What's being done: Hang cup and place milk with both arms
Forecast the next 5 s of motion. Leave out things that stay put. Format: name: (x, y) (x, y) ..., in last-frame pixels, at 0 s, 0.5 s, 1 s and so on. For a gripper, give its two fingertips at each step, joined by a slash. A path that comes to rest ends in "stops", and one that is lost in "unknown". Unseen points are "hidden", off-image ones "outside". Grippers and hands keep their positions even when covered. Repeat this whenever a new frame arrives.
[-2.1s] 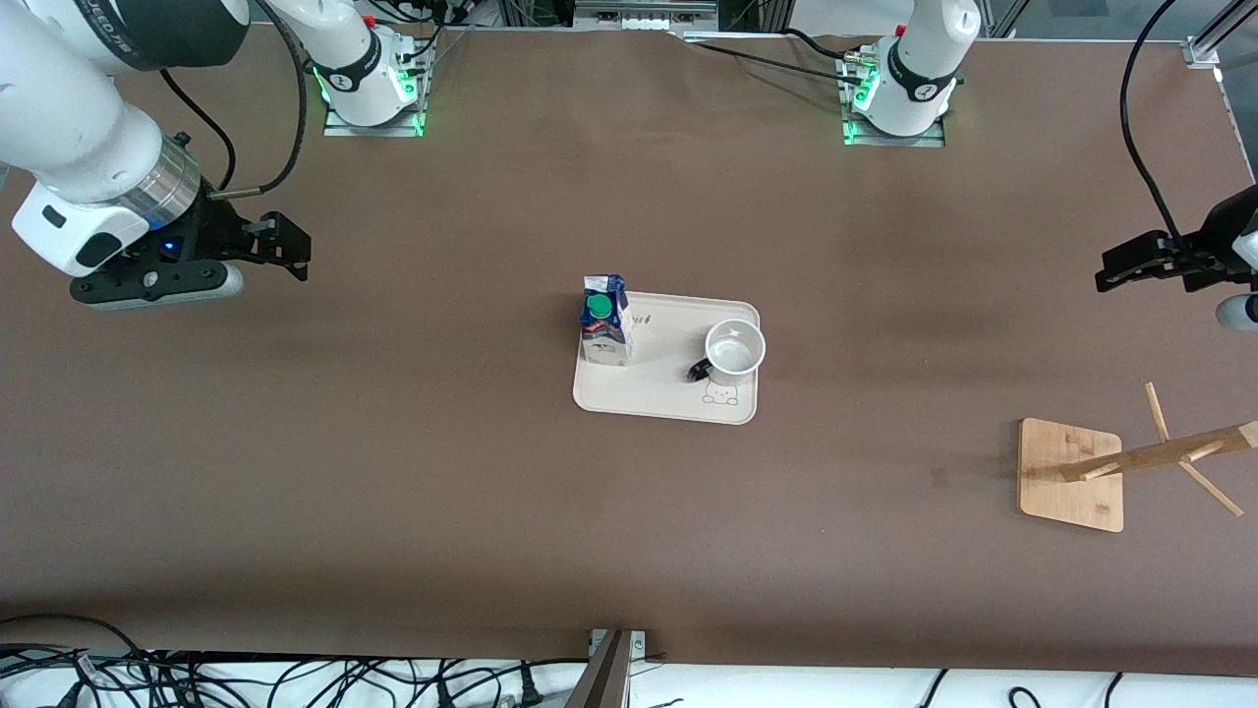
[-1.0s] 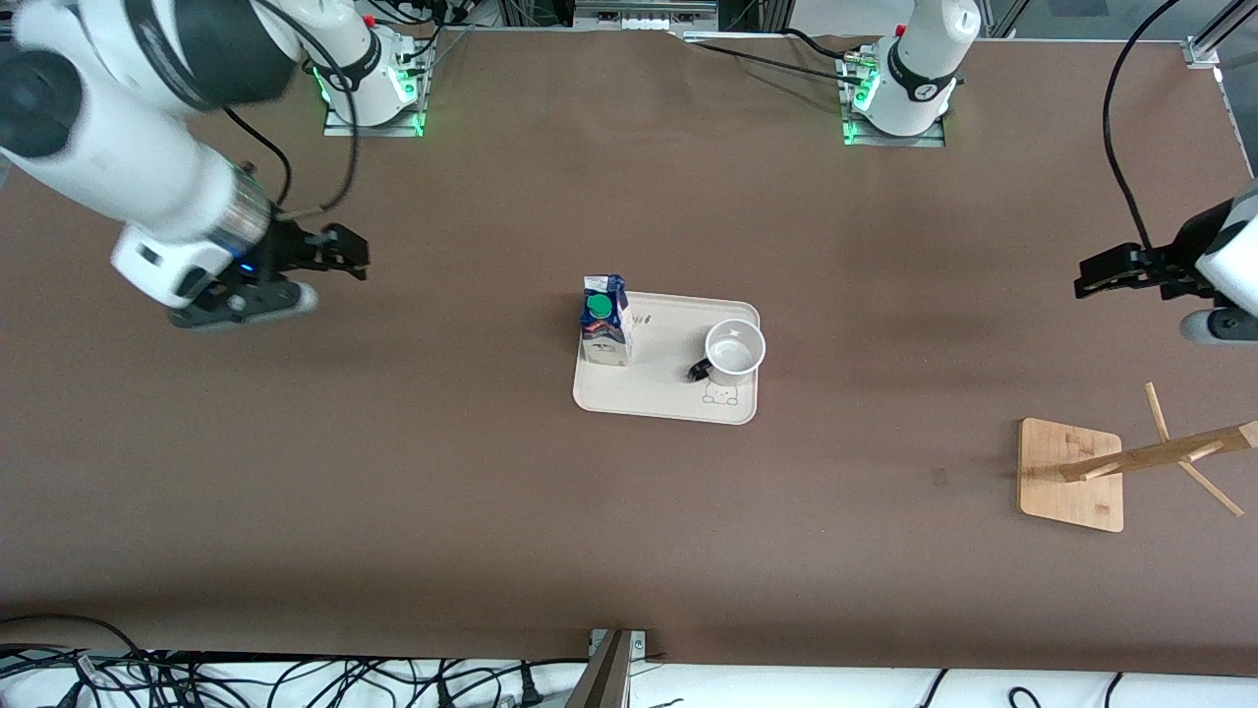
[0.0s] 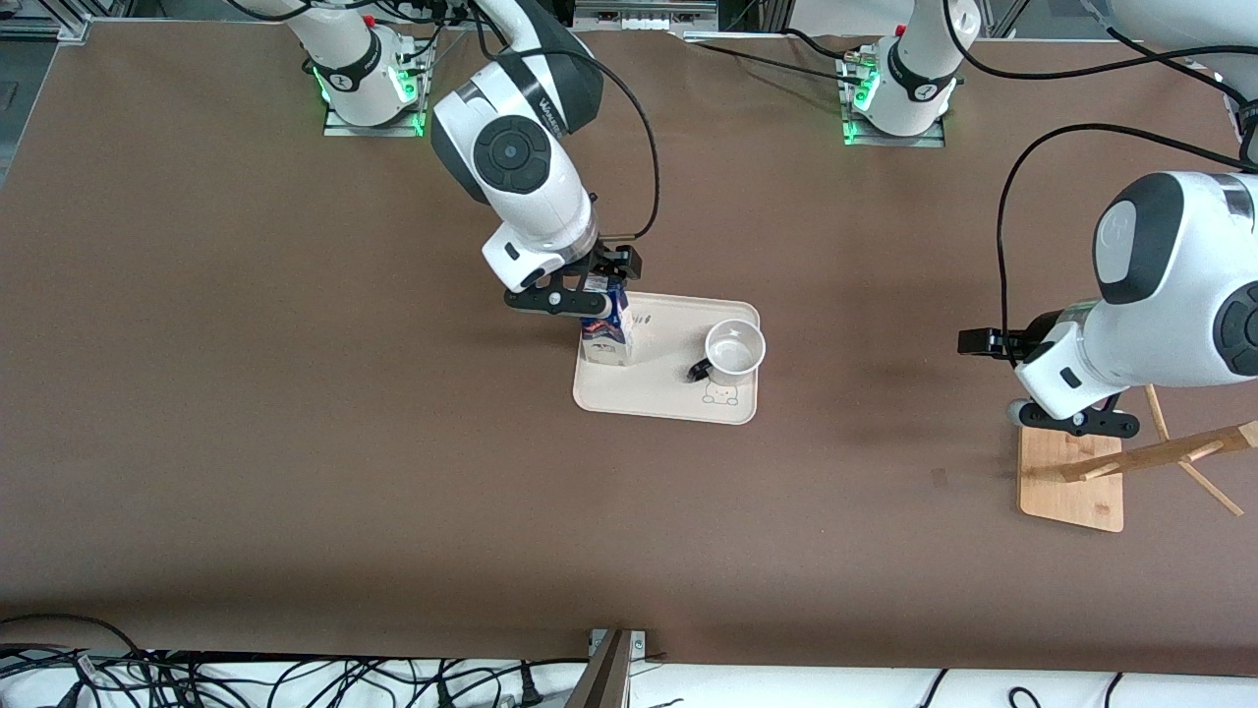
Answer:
blue and white milk carton: (605, 321) (605, 321) (605, 321) (548, 340) (451, 351) (358, 350) (355, 345) stops
robot's left gripper: (964, 347)/(1030, 354) (963, 353)/(1026, 359) (947, 363)/(1008, 368) (944, 364)/(1005, 369) (898, 353)/(954, 368) (812, 314)/(860, 344) (743, 320)/(784, 355) (712, 309)/(750, 349) (704, 303)/(739, 344) stops
robot's right gripper: (561, 275)/(620, 280) (573, 287)/(629, 291) (588, 294)/(618, 296) (534, 315)/(564, 316) (399, 347)/(429, 343) (318, 336)/(347, 333) (322, 327)/(351, 324) (300, 334)/(358, 329) (277, 322)/(339, 315) (212, 261)/(283, 251) (159, 254)/(238, 246)

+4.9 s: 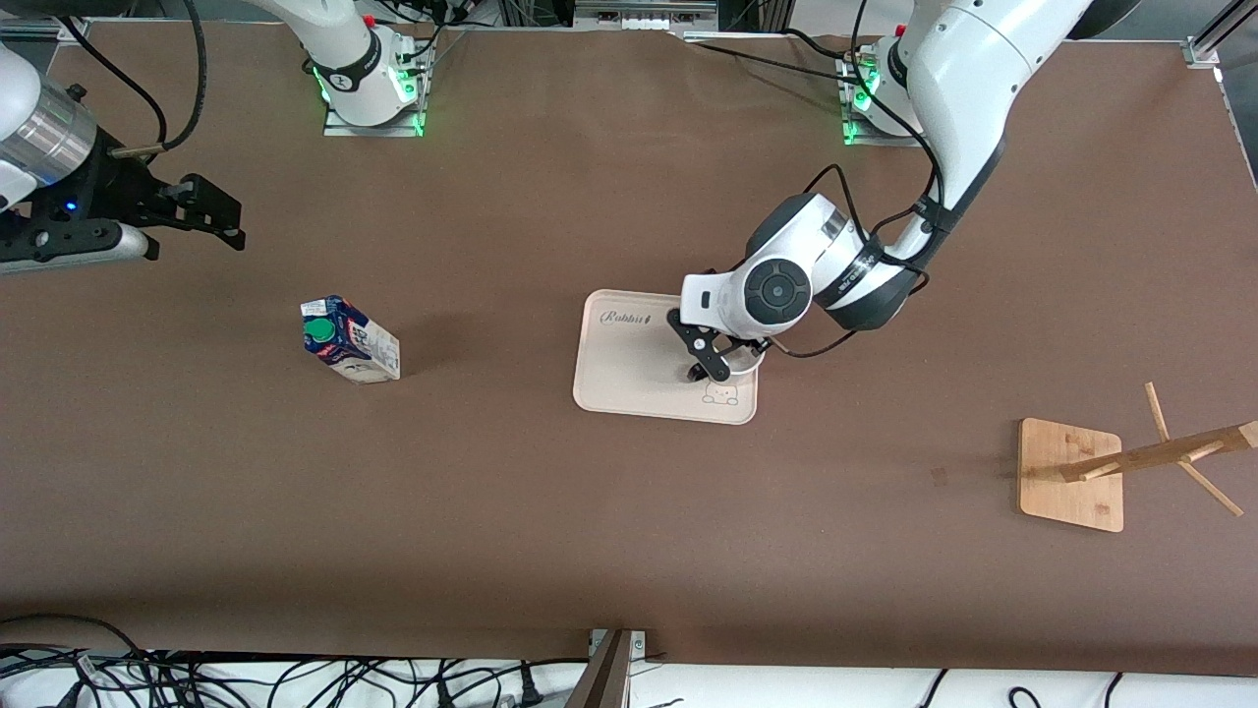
white smiley mug: (731, 352) (731, 352) (732, 352) (738, 350) (756, 353) (850, 372) (977, 396) (1078, 419) (1120, 429) (1132, 429) (1143, 424)
robot's left gripper: (708, 295)/(741, 336) (706, 295)/(739, 336) (715, 311)/(737, 339) (715, 322)/(718, 325) (717, 323)/(720, 326) (808, 336)/(812, 338) (954, 396)/(960, 397) (1071, 418)/(1076, 418) (1068, 423)/(1073, 423) (1099, 428)/(1103, 427) (1107, 423)/(1111, 423)
robot's right gripper: (160, 253)/(238, 244) (186, 273)/(262, 274) (184, 276)/(260, 277) (175, 278)/(250, 279) (161, 290)/(236, 292) stops

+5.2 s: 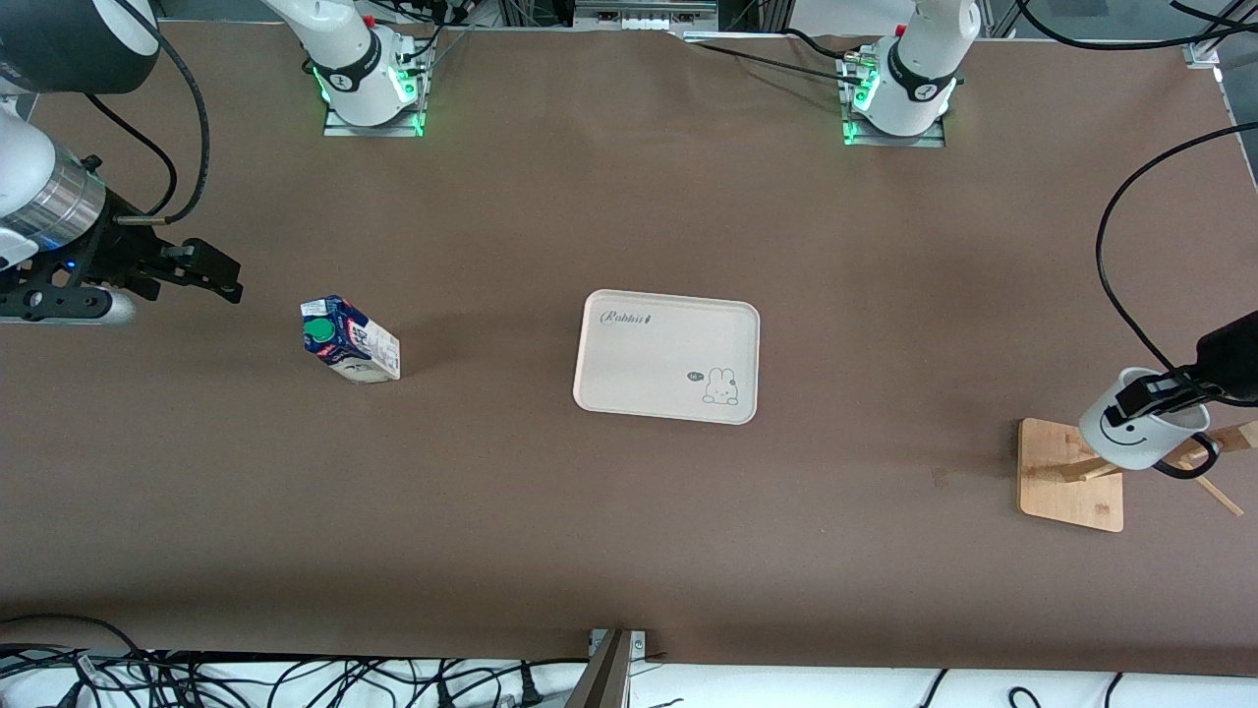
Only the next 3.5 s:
white smiley mug: (1146, 423) (1180, 480) (1159, 467) (1160, 467) (1159, 464) stops
robot's left gripper: (1107, 421)/(1111, 420) (1096, 416)/(1127, 415) (1091, 362)/(1148, 364) (1038, 309)/(1116, 312) (1067, 285)/(1150, 287) (1064, 281)/(1148, 290) (1061, 279)/(1143, 285) (1078, 276)/(1161, 283)

